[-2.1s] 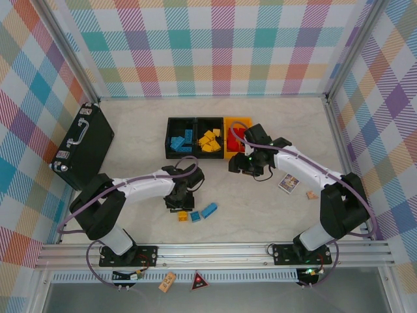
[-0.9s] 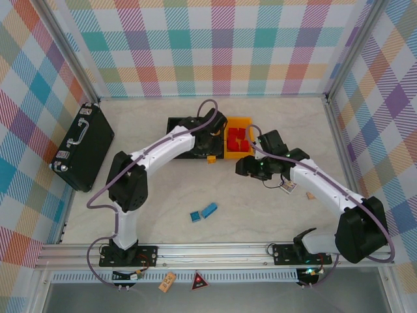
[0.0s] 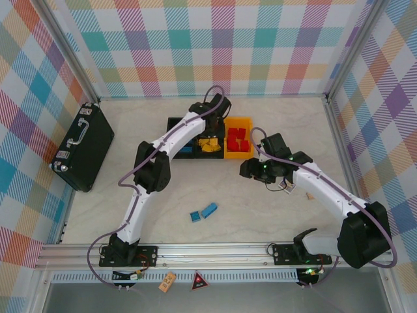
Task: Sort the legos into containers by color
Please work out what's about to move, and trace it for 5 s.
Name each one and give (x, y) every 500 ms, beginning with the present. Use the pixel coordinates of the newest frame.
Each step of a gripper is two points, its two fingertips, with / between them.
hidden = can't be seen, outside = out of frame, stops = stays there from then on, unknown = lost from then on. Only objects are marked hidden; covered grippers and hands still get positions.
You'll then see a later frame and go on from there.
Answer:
long blue lego brick: (209, 210) (209, 210) (209, 210) (209, 210) (209, 210) (207, 203) (203, 181) (197, 160) (187, 139) (182, 131) (179, 133)
robot's left gripper: (208, 135)/(218, 134) (203, 141)/(215, 140) (199, 166)/(213, 167) (207, 190)/(221, 194) (207, 204)/(219, 211) (209, 205)/(213, 207) (206, 184)/(210, 185) (191, 143)/(196, 143) (180, 128)/(185, 128) (177, 120)/(182, 120) (175, 121)/(183, 121)
robot's right gripper: (242, 173)/(253, 176) (242, 174)/(253, 177) (238, 177)/(249, 179) (243, 184)/(253, 188) (245, 192)/(255, 197) (245, 191)/(255, 196) (242, 182)/(251, 187) (236, 169)/(245, 174) (234, 164)/(243, 169) stops

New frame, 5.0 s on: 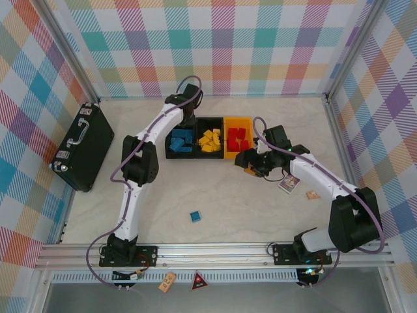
small square blue lego brick: (195, 217) (195, 217) (195, 217) (194, 218) (193, 219) (191, 201) (188, 176) (185, 142) (128, 122) (104, 106) (104, 106)
robot's left gripper: (175, 121)/(183, 121) (177, 138)/(186, 137) (182, 179)/(195, 177) (184, 205)/(202, 202) (188, 216)/(198, 215) (193, 200)/(199, 199) (185, 172)/(191, 171) (180, 135)/(185, 134) (179, 120)/(184, 119) (172, 121)/(183, 118) (152, 133)/(166, 129)
robot's right gripper: (235, 164)/(244, 170) (235, 166)/(245, 171) (229, 175)/(239, 175) (228, 190)/(238, 188) (229, 189)/(239, 188) (229, 186)/(240, 186) (229, 183)/(239, 183) (228, 180)/(239, 181) (225, 171)/(235, 172) stops

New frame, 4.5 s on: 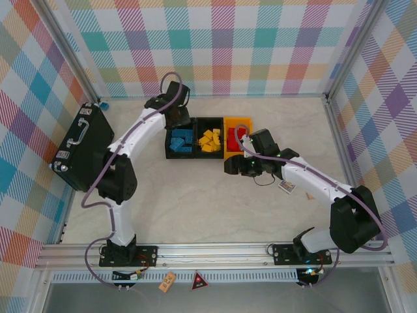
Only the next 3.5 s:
robot's left gripper: (172, 121)/(182, 118) (152, 133)/(166, 129) (146, 146)/(165, 140) (152, 143)/(171, 136) (148, 151)/(171, 145) (123, 155)/(147, 149) (129, 161)/(151, 157) (129, 156)/(151, 153)
robot's right gripper: (224, 169)/(235, 170) (224, 169)/(235, 170) (224, 169)/(235, 170) (226, 167)/(239, 168) (236, 160)/(255, 161) (266, 149)/(290, 149) (276, 153)/(299, 153) (280, 150)/(302, 151)

